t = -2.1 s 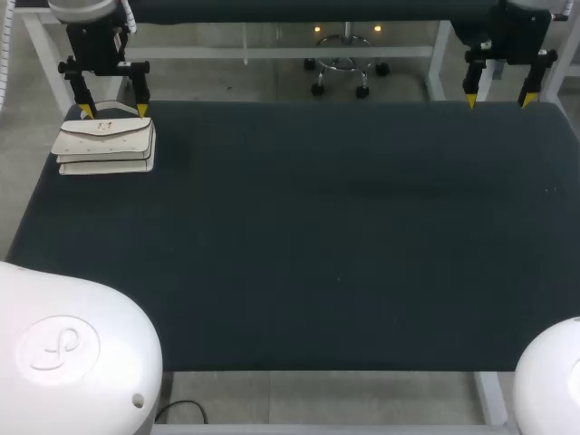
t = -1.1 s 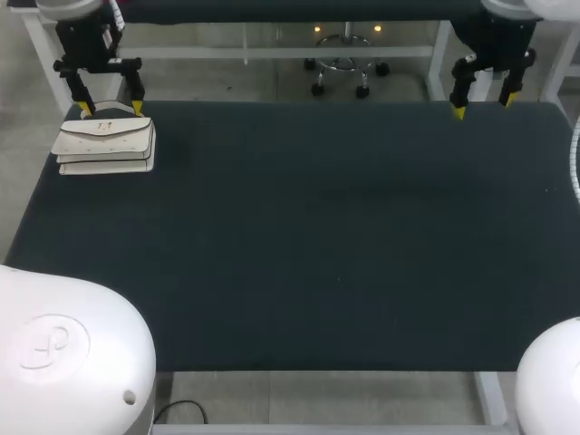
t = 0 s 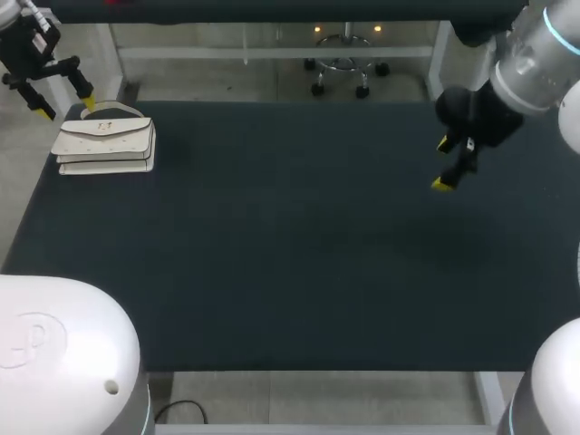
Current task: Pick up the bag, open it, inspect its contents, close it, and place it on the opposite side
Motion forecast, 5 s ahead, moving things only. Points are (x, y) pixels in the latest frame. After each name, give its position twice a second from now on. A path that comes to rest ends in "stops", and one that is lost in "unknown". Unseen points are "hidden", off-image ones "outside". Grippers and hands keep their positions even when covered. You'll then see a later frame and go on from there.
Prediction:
robot's left gripper: (69, 108) (63, 110) (48, 110) (45, 113) (45, 116) (36, 121) (32, 134) (41, 136) (50, 131) (62, 122) (81, 116)
robot's right gripper: (443, 165) (442, 167) (421, 188) (417, 193) (413, 191) stops

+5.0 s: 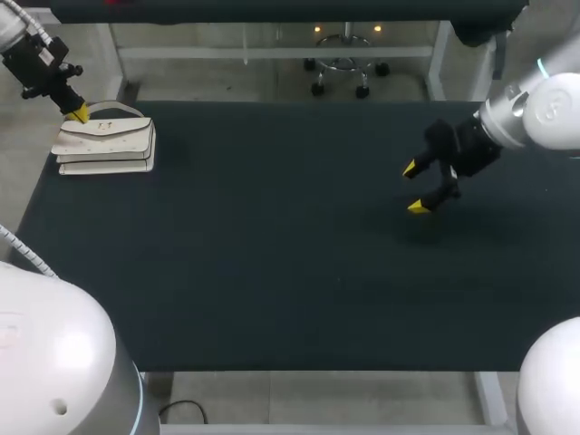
robot's left gripper: (81, 116) (90, 115) (76, 114) (43, 118) (39, 129) (42, 136) (47, 136) (50, 138) (55, 138) stops

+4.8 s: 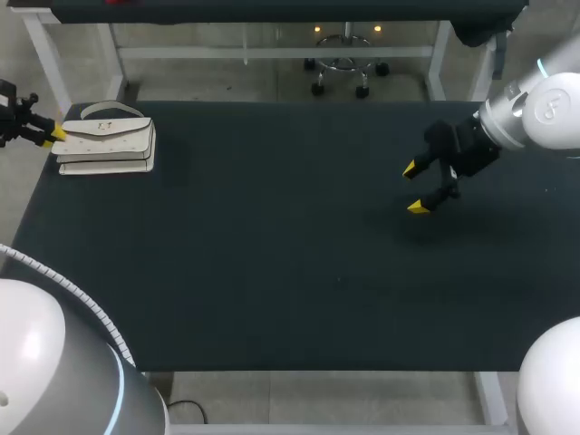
white handbag: (105, 142) (106, 142) (113, 146) (138, 158) (138, 158) (148, 160) (171, 165) (196, 172) (216, 178) (232, 183) (239, 185)
robot's left gripper: (57, 138) (58, 139) (66, 142) (89, 150) (90, 151) (97, 153) (126, 159) (150, 167) (169, 171) (184, 176) (193, 180)

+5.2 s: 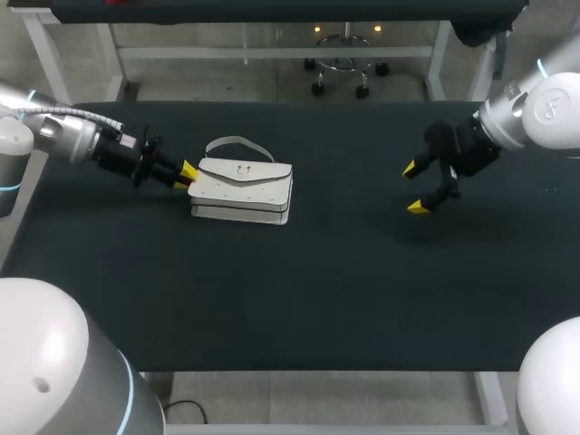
white handbag: (241, 186) (241, 186) (241, 186) (243, 187) (252, 189) (262, 191) (293, 198) (306, 198) (314, 198) stops
robot's left gripper: (188, 178) (190, 175) (194, 177) (195, 177) (196, 179) (216, 182) (246, 190) (260, 192) (268, 194) (267, 192) (259, 182)

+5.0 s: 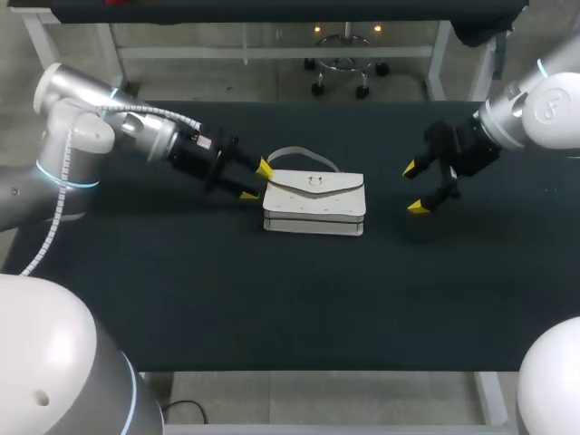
robot's left gripper: (259, 182) (243, 170) (231, 158) (223, 151) (221, 146) (220, 141) (224, 133) (220, 132) (229, 135) (233, 146) (239, 150)
robot's right gripper: (413, 189) (414, 172) (404, 155) (381, 163) (374, 169) (359, 173) (343, 192) (345, 201) (346, 208) stops

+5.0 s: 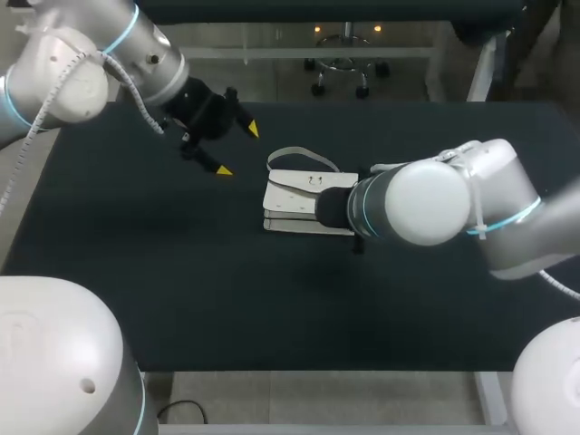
robot's left gripper: (239, 150) (243, 151) (248, 154) (254, 157) (272, 168) (289, 174) (294, 177) (300, 181) (298, 166) (292, 139) (294, 149)

